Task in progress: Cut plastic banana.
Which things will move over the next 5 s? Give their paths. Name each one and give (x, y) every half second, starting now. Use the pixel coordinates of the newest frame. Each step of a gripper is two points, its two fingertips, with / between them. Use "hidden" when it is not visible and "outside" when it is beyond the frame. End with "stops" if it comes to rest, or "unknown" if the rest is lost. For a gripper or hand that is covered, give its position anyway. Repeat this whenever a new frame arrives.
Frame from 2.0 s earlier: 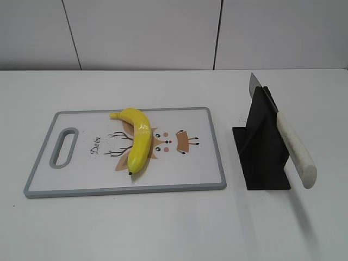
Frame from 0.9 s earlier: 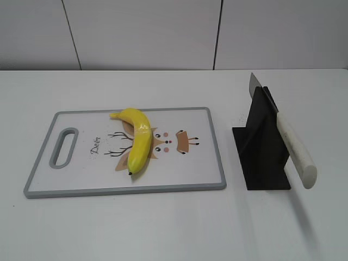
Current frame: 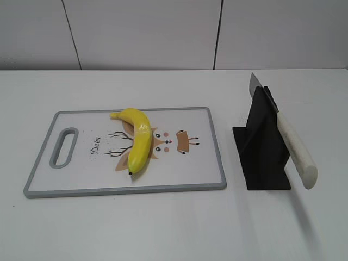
white-handled knife: (283, 129) (283, 129) (283, 129) (283, 129) (284, 129) (288, 122) (295, 89) (286, 27) (249, 9) (201, 26) (165, 48)
robot's left gripper: outside outside outside outside outside outside outside outside outside outside/(1, 29) (80, 25)/(81, 53)
robot's right gripper: outside outside (292, 145)/(328, 139) (278, 157)/(311, 151) (284, 161)/(295, 160) (287, 149)/(299, 149) (302, 114)/(315, 114) (305, 42)/(317, 41) (278, 29)/(286, 23) (246, 33)/(248, 26) (214, 60)/(214, 54)

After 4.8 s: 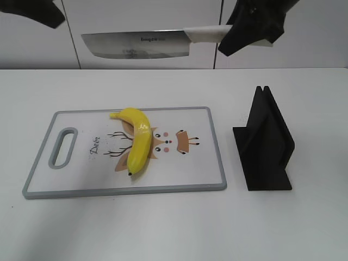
white-handled knife: (174, 42) (152, 58) (156, 70) (159, 115) (157, 90) (156, 65) (157, 50) (176, 54) (231, 26) (289, 42) (294, 75)
robot's left gripper: outside/(57, 27) (94, 53)/(94, 72) (105, 81)/(105, 82) (118, 130)/(118, 130) (113, 120)/(113, 120) (97, 55)/(97, 56) (99, 38)/(100, 54) (82, 13)/(91, 40) outside/(5, 31) outside outside
robot's right gripper: (223, 51)/(223, 45) (201, 68)/(200, 62) (201, 78)/(200, 72) (199, 126)/(199, 121) (198, 124)/(198, 119) (207, 64)/(207, 57) (212, 65)/(211, 58) (222, 66)/(222, 59) (250, 39)/(257, 36) (303, 66)/(315, 65) (304, 119)/(316, 119)

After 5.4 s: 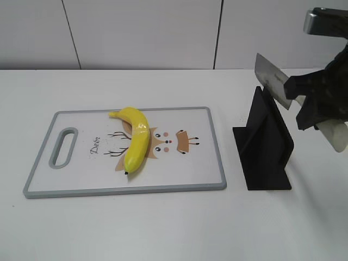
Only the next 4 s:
white-handled knife: (299, 101) (292, 114) (287, 122) (283, 127) stops
robot's right gripper: (302, 123)/(314, 124) (293, 135)/(305, 136) (289, 148)/(300, 148) (273, 150)/(314, 148) (324, 129)/outside outside outside stops

